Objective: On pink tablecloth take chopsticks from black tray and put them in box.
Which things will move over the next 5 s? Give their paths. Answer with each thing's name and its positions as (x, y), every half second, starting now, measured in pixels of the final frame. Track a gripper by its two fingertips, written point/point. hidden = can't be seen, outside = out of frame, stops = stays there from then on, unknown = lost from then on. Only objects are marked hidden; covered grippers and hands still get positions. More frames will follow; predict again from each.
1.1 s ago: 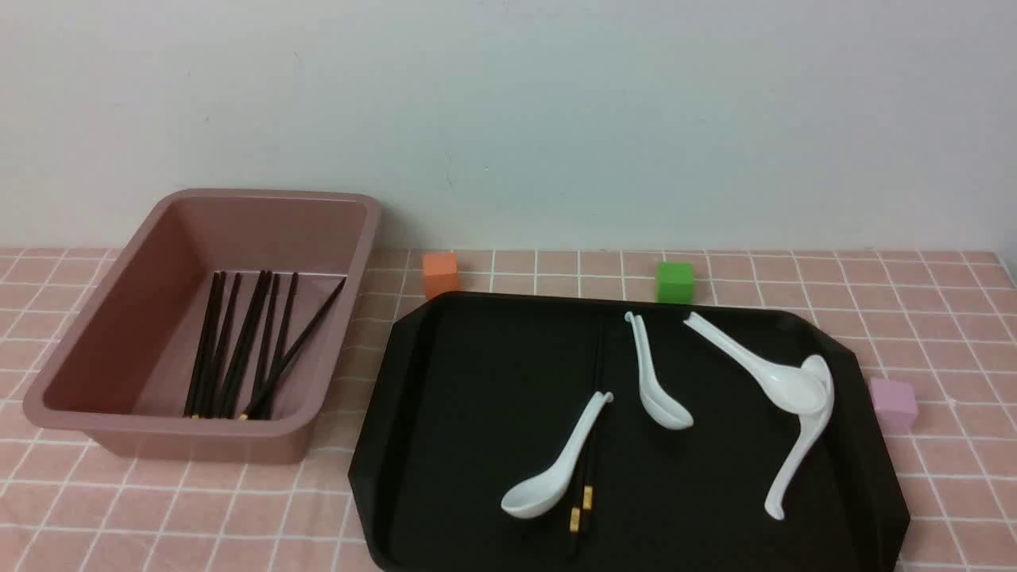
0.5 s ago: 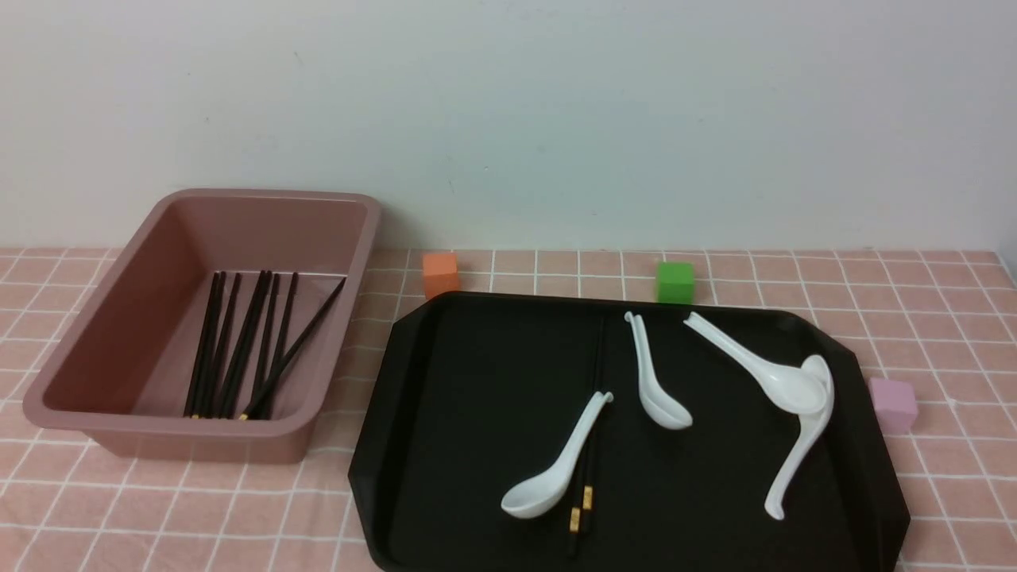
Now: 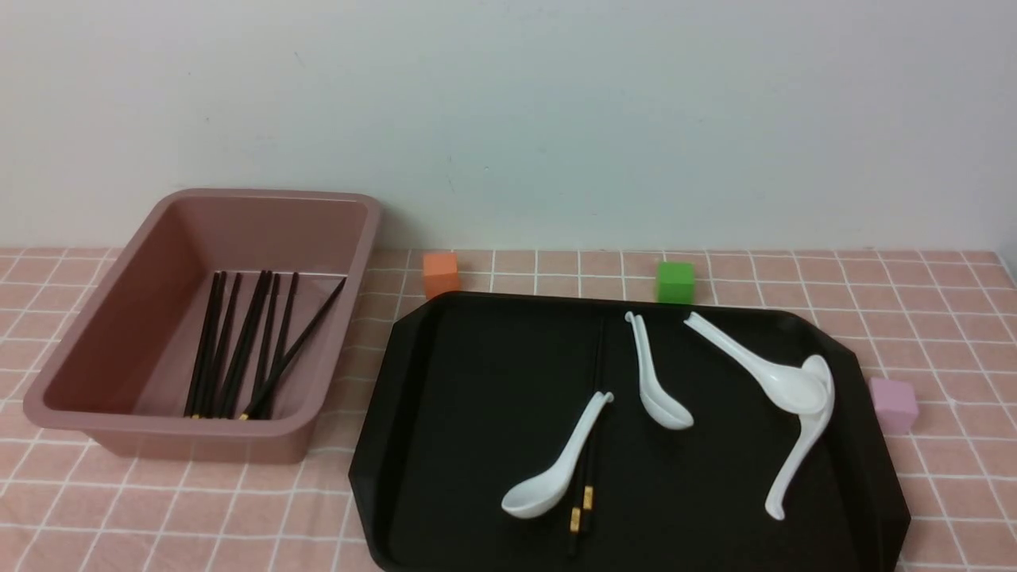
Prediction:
black chopstick with gold band: (586, 440) (586, 440) (586, 440) (586, 440) (586, 440) (586, 440) (594, 439) (617, 426) (546, 275) (280, 172) (282, 246)
black chopstick with gold band: (594, 423) (594, 423) (594, 423) (594, 423) (594, 423) (594, 423) (601, 423) (617, 413) (544, 265) (275, 162) (278, 242)
white soup spoon: (656, 383) (656, 383) (656, 383) (656, 383) hidden (656, 383) (655, 383) hidden (634, 386) (653, 383) (660, 383)
robot's right gripper: outside outside outside (814, 482)/(829, 480) (579, 507)/(617, 496) (567, 513)/(617, 498) (573, 506)/(606, 499) (612, 499)/(631, 494) (656, 370)/(678, 365) (298, 252)/(319, 246) (221, 289)/(256, 275)

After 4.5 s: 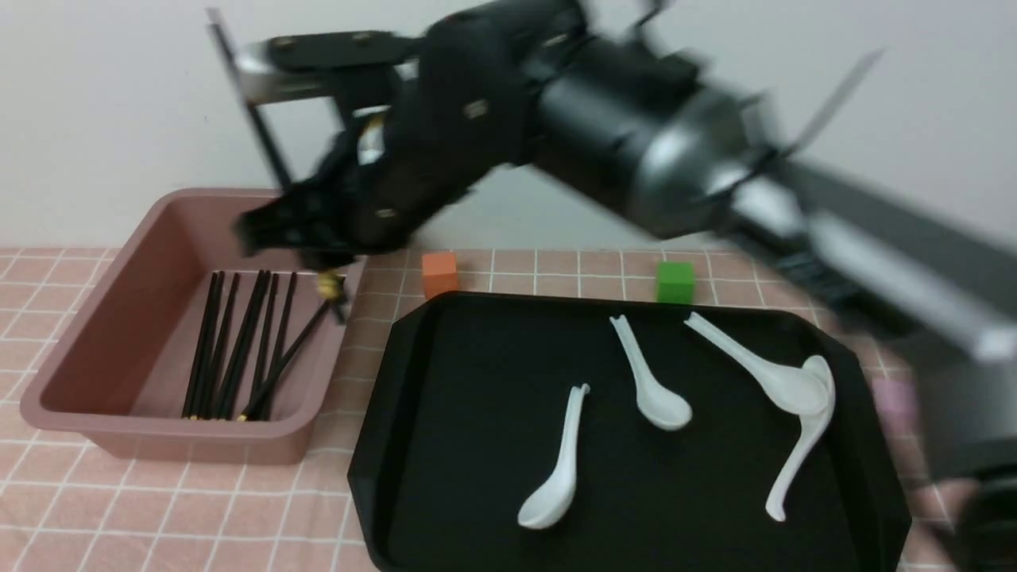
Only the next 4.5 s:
black chopstick with gold band: (280, 172) (282, 246) (284, 320) (249, 344) stops
black chopstick with gold band: (275, 162) (278, 242) (281, 322) (281, 338) stops
robot's right gripper: (298, 252)/(319, 246) (221, 289)/(256, 275) (312, 137)/(358, 115) (616, 141)/(616, 141) (904, 319)/(904, 319) outside outside stops

